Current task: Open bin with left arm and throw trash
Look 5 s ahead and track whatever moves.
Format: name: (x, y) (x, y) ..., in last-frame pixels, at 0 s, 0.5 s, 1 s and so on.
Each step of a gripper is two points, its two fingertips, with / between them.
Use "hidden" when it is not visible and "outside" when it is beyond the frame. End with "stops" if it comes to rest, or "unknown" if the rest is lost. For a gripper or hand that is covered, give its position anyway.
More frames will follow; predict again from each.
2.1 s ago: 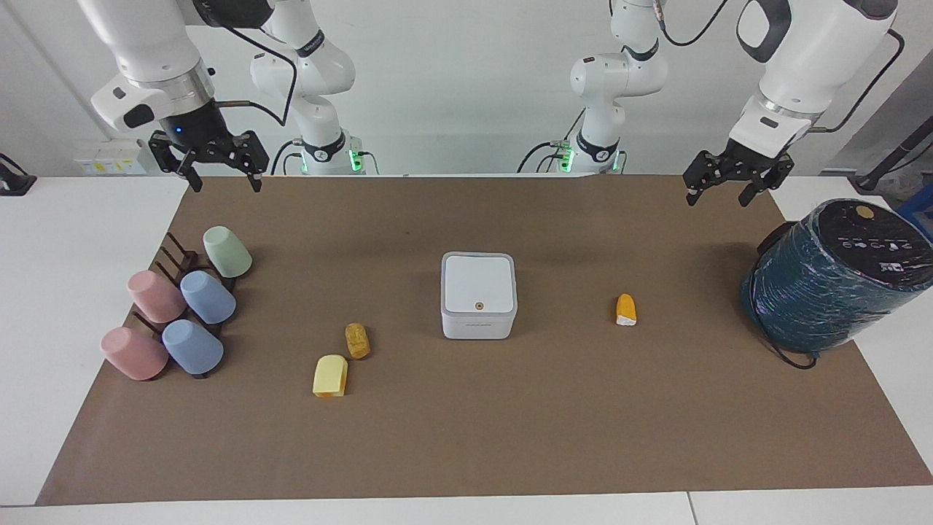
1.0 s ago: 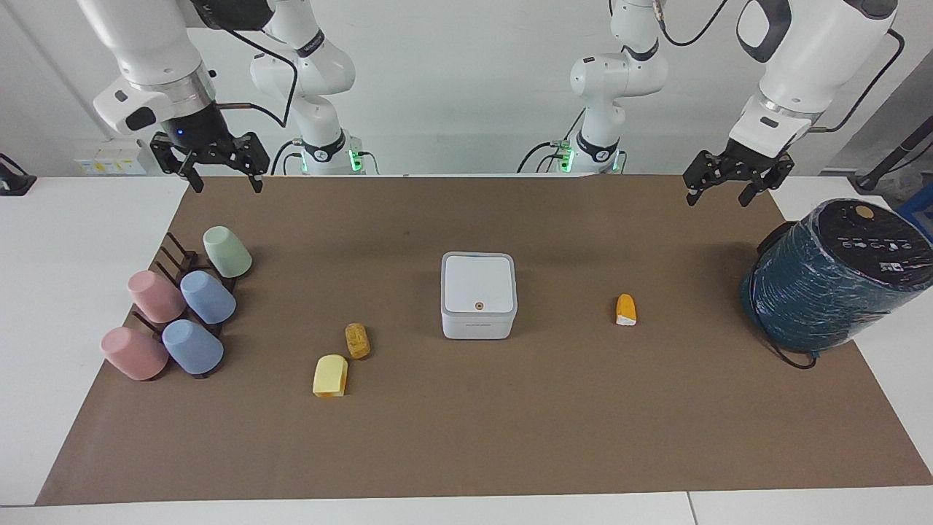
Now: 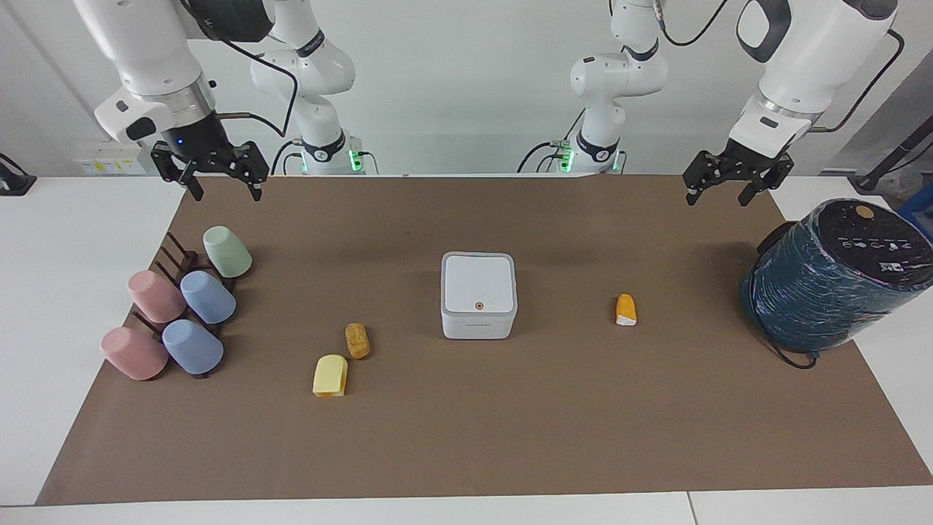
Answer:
brown nugget: (357, 340) (357, 340) (357, 340) (357, 340) (357, 340) (357, 340) (357, 340) (357, 340) (354, 330) (348, 296) (367, 258)
robot's left gripper: (693, 202)/(741, 202) (696, 206)/(730, 205) (675, 209)/(676, 209) (632, 209)/(632, 209) (575, 231)/(575, 231) (528, 269)/(528, 269) (506, 275)/(507, 275) (488, 290)/(488, 289) (477, 294)/(478, 294) (490, 285)/(490, 285) (552, 289)/(553, 289)
robot's right gripper: (202, 197)/(256, 197) (203, 200)/(257, 201) (213, 219)/(266, 218) (247, 257)/(296, 254) (289, 297)/(334, 292) (319, 322)/(362, 315) (332, 339)/(373, 331) (348, 340)/(367, 336) (347, 333)/(365, 329) (338, 297)/(357, 293) (356, 249)/(376, 244)

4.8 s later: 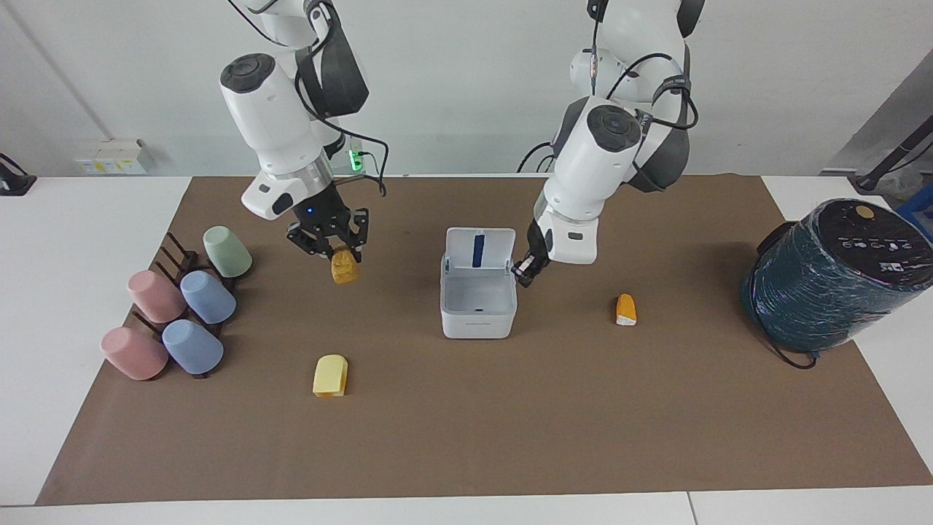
brown nugget: (344, 265) (402, 252) (467, 283) (469, 290) (463, 285) (473, 289) stops
orange piece with white end: (625, 309) (625, 309) (625, 309) (625, 309) (625, 309) (625, 309) (625, 310) (629, 313) (635, 315) (531, 287) (495, 279)
robot's left gripper: (525, 284)/(526, 284) (596, 297)/(596, 297) (632, 310)/(646, 309) (630, 304)/(670, 308) (617, 304)/(654, 311) (609, 305)/(641, 312) (617, 309)/(633, 313) (624, 314)/(639, 317) (592, 301)/(609, 303) (513, 281)/(529, 281) (480, 276)/(499, 274)
robot's right gripper: (338, 262)/(358, 258) (402, 251)/(422, 246) (458, 283)/(477, 278) (459, 285)/(480, 281) (448, 283)/(490, 274) (382, 297)/(428, 292) (295, 346)/(343, 339) (306, 379)/(350, 372) (309, 380)/(349, 374) (325, 383)/(332, 382) (319, 360)/(323, 359)

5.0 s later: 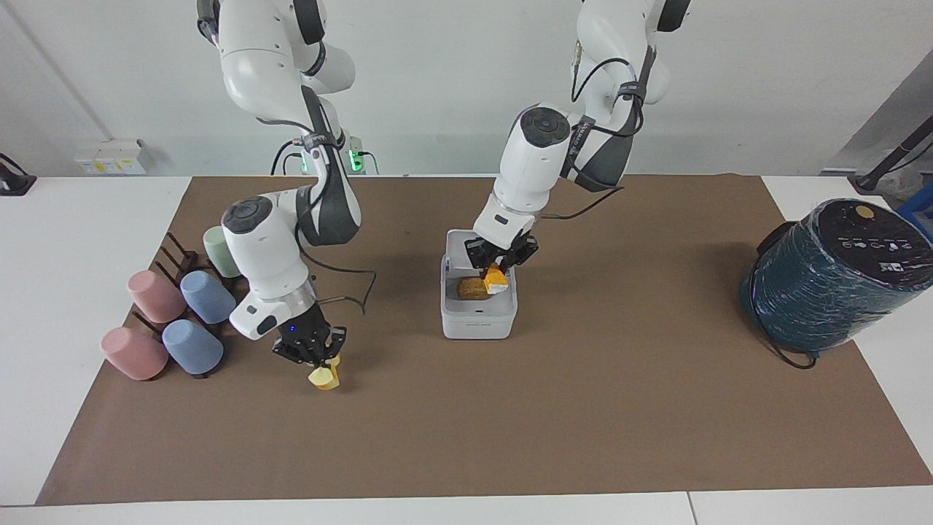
orange piece with white end: (496, 279) (493, 284) (493, 301) stops
pale yellow soft block: (325, 372) (328, 344) (391, 290) (453, 283) (465, 289) (461, 300) stops
robot's left gripper: (481, 276)/(498, 274) (474, 275)/(511, 272) (567, 257)/(606, 252) (700, 219)/(741, 216) (699, 224)/(741, 222) (693, 227)/(735, 225) stops
robot's right gripper: (320, 364)/(324, 363) (323, 319)/(327, 318) (380, 285)/(384, 285) (452, 280)/(455, 279) (462, 288)/(468, 288) (451, 287)/(482, 283) (445, 286)/(487, 280) (358, 290)/(407, 289) (254, 248)/(306, 251) (201, 189)/(255, 192) (196, 180)/(251, 182)

